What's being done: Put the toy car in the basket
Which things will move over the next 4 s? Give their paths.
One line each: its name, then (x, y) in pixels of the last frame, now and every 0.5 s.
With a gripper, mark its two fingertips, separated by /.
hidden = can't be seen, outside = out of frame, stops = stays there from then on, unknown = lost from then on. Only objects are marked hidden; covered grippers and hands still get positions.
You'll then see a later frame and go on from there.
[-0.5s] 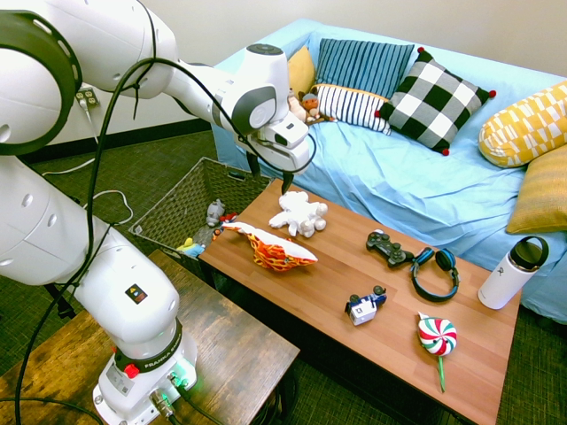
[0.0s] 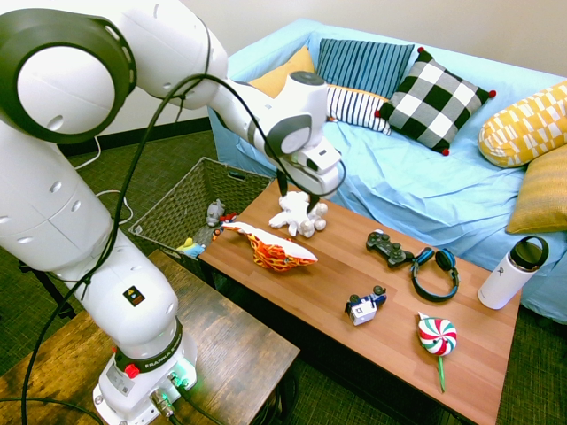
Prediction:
blue and white toy car: (365, 305) (365, 305) (365, 305) (362, 305) (360, 303) (359, 294) (312, 243) (213, 194) (177, 176)
gripper: (304, 208)/(282, 192) (362, 283)/(342, 259) (381, 311)/(362, 287) (382, 316)/(363, 293) (373, 311)/(361, 297) (371, 295)/(365, 288) (320, 237)/(312, 233) (233, 189)/(227, 188) (172, 175)/(167, 175)

